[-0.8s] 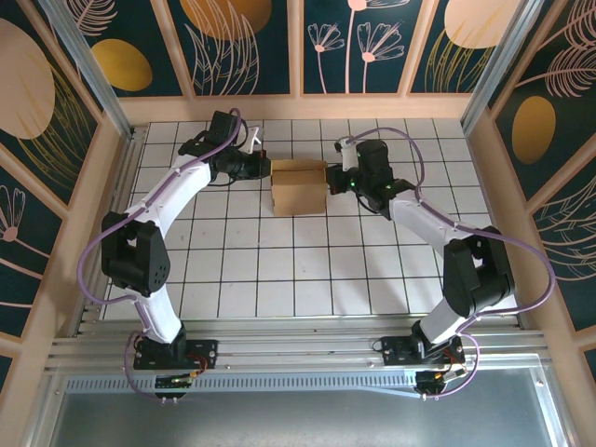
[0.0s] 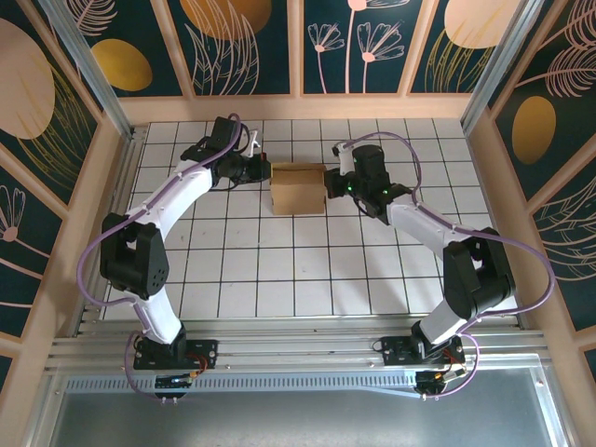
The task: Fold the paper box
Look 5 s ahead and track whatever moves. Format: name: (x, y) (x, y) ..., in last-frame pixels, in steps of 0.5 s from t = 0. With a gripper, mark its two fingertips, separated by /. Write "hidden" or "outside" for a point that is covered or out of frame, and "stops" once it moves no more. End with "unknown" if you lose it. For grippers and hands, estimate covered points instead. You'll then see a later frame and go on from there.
brown cardboard box: (298, 190) (297, 193) (296, 196) (296, 196) (296, 196) (296, 196) (297, 196) (297, 197) (297, 197) (297, 197) (296, 212)
robot's left gripper: (270, 173)/(270, 173) (266, 186)/(272, 185) (260, 179)/(270, 178) (248, 184)/(258, 175) (259, 188)/(267, 173) (263, 192)/(270, 181) (267, 192)/(269, 188) (263, 192)/(269, 187) (263, 191)/(269, 186) (251, 184)/(266, 175) (261, 199)/(270, 195)
robot's right gripper: (325, 176)/(325, 176) (324, 180)/(324, 180) (322, 184)/(329, 182) (327, 150)/(338, 152) (317, 170)/(324, 174) (318, 176)/(323, 178) (321, 182)/(327, 182) (322, 184)/(332, 185) (325, 186)/(329, 186) (322, 179)/(330, 180) (319, 197)/(326, 197)

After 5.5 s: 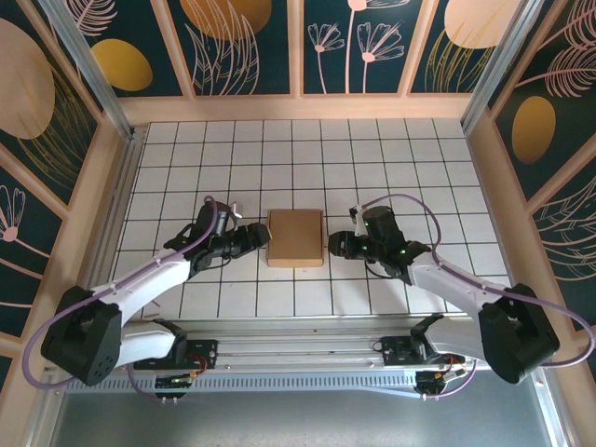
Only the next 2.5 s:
brown cardboard box: (295, 238) (295, 237) (296, 205) (297, 183) stops
robot's left gripper: (255, 242)/(269, 235) (265, 241)/(274, 237) (272, 201)/(278, 197) (262, 167)/(279, 161) (167, 225)/(201, 216) (145, 229)/(180, 218)
robot's right gripper: (329, 242)/(339, 243) (321, 238)/(326, 240) (320, 198)/(323, 200) (328, 159)/(339, 162) (411, 212)/(441, 223) (405, 206)/(436, 213)

